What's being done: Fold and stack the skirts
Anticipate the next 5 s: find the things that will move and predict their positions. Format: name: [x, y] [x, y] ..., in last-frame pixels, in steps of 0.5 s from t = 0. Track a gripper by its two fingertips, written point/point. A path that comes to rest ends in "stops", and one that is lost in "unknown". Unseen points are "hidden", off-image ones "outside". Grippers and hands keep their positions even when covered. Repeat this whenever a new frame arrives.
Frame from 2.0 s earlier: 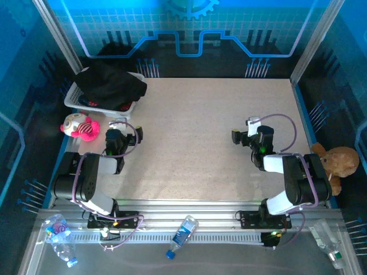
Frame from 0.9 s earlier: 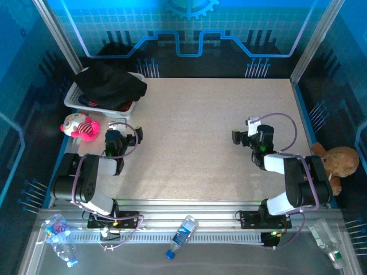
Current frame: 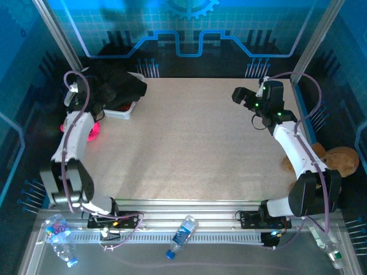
black skirt: [110, 85] [111, 85] [130, 90] [186, 120] [194, 128] [194, 129] [194, 131] [194, 127] [191, 127] [186, 130] [184, 125]
robot's left gripper: [93, 107]/[108, 92] [123, 100]/[131, 91] [139, 83]/[139, 83] [202, 126]/[203, 126] [181, 122]/[199, 118] [175, 128]/[192, 123] [182, 138]/[199, 134] [168, 99]/[187, 96] [168, 109]/[185, 103] [166, 116]/[177, 102] [178, 110]/[181, 106]
robot's right gripper: [237, 93]/[254, 100] [236, 97]/[254, 105] [238, 99]/[255, 108] [240, 107]/[257, 117] [235, 132]/[251, 141] [230, 148]/[239, 154] [229, 145]/[236, 148] [235, 128]/[235, 128] [219, 121]/[220, 120] [206, 128]/[206, 128] [206, 126]/[206, 126]

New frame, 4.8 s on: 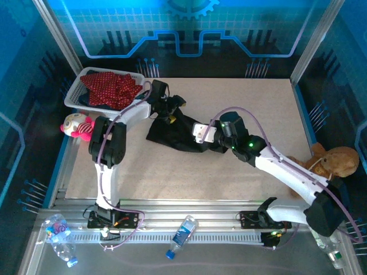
black skirt: [182, 133] [185, 114] [189, 95] [185, 106] [178, 137] [179, 144] [180, 143] [179, 138] [178, 135] stops
robot's left gripper: [175, 118]/[183, 106] [170, 102]/[171, 102] [161, 51]/[162, 51] [164, 42]/[165, 42] [141, 135]/[150, 129] [128, 140]/[142, 126] [143, 150]/[156, 137] [154, 158]/[169, 145] [141, 147]/[158, 135] [123, 174]/[133, 162] [126, 170]/[134, 159]
robot's right gripper: [202, 129]/[202, 128] [214, 126]/[214, 126] [229, 91]/[229, 91] [226, 71]/[226, 71] [194, 166]/[194, 151] [199, 137]/[217, 131] [199, 142]/[216, 147] [193, 116]/[210, 122] [203, 115]/[220, 121] [211, 132]/[228, 139] [210, 130]/[227, 138]

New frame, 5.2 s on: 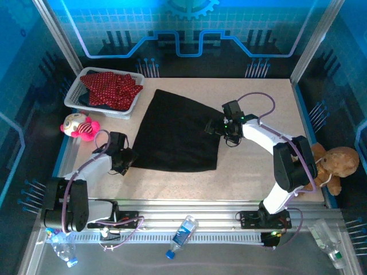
black skirt: [178, 135] [178, 135] [178, 134] [178, 132] [178, 132] [178, 132] [180, 133] [183, 128] [187, 120] stops
robot's left gripper: [127, 168]/[134, 158] [127, 168]/[132, 161] [128, 163]/[128, 163] [128, 149]/[128, 149] [129, 149]/[129, 149] [129, 149]/[129, 149] [129, 149]/[129, 149] [138, 135]/[138, 135] [147, 102]/[147, 101] [149, 91]/[149, 90] [154, 87]/[154, 87]
robot's right gripper: [210, 130]/[227, 137] [211, 130]/[229, 137] [215, 136]/[232, 143] [212, 158]/[224, 168] [206, 163]/[214, 171] [206, 166]/[212, 172] [209, 169]/[209, 170] [230, 147]/[230, 147] [231, 118]/[231, 118] [230, 112]/[230, 112] [230, 111]/[230, 112]

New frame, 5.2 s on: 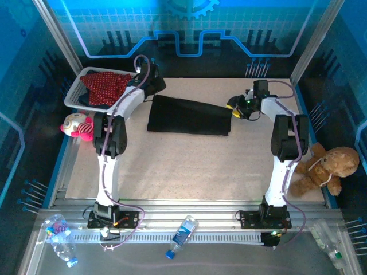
black skirt: [188, 117] [188, 117] [189, 120] [190, 125] [191, 127] stops
robot's left gripper: [152, 89]/[160, 85] [162, 107]/[176, 97] [159, 130]/[172, 119] [161, 120]/[174, 109] [162, 114]/[174, 102] [161, 115]/[173, 101] [161, 141]/[170, 127] [164, 127]/[176, 115] [186, 131]/[200, 121] [195, 142]/[208, 132] [195, 142]/[208, 132]
robot's right gripper: [227, 106]/[232, 113] [212, 104]/[224, 114] [208, 119]/[220, 129] [205, 111]/[217, 121] [207, 111]/[220, 121] [191, 108]/[203, 118] [186, 105]/[197, 115] [216, 111]/[229, 122] [224, 138]/[233, 151] [222, 135]/[229, 148] [222, 135]/[228, 147]

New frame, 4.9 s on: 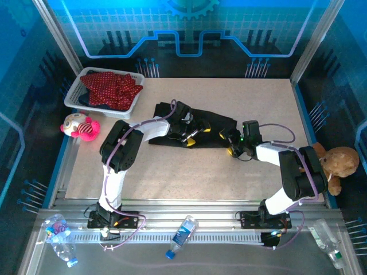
black skirt: [192, 127] [192, 127] [192, 127] [189, 128] [185, 128] [175, 128] [172, 131] stops
robot's left gripper: [195, 142]/[208, 132] [195, 142]/[208, 132] [195, 143]/[208, 132] [195, 143]/[208, 132] [162, 126]/[174, 116] [157, 141]/[161, 138] [153, 142]/[160, 137] [151, 144]/[153, 142] [151, 144]/[153, 142] [138, 139]/[144, 134] [162, 138]/[168, 134]
robot's right gripper: [222, 135]/[228, 147] [219, 136]/[225, 149] [218, 136]/[223, 147] [225, 136]/[225, 136] [224, 129]/[224, 130] [200, 115]/[200, 115] [171, 140]/[172, 140] [166, 137]/[167, 136] [165, 138]/[165, 138] [165, 137]/[170, 131] [176, 120]/[177, 120]

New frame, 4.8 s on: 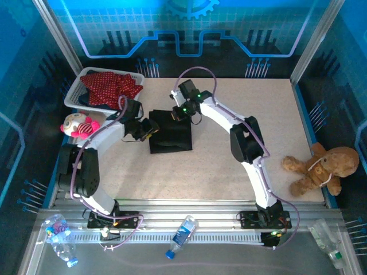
black skirt: [170, 131] [174, 135] [177, 138] [179, 140] [178, 140] [174, 138] [171, 133] [168, 136] [169, 137] [169, 136] [176, 136]
robot's left gripper: [151, 135]/[156, 130] [159, 139]/[166, 135] [160, 125]/[173, 121] [153, 140]/[168, 129] [154, 140]/[168, 129] [169, 133]/[179, 121] [157, 127]/[168, 115] [156, 143]/[169, 131] [154, 137]/[166, 124] [152, 136]/[163, 122] [166, 130]/[178, 119]
robot's right gripper: [174, 117]/[174, 117] [186, 133]/[187, 133] [193, 132]/[203, 133] [189, 129]/[196, 125] [184, 125]/[184, 125] [178, 120]/[178, 120] [172, 113]/[172, 113] [174, 121]/[175, 121] [182, 119]/[186, 119] [178, 131]/[178, 131] [189, 138]/[194, 140]

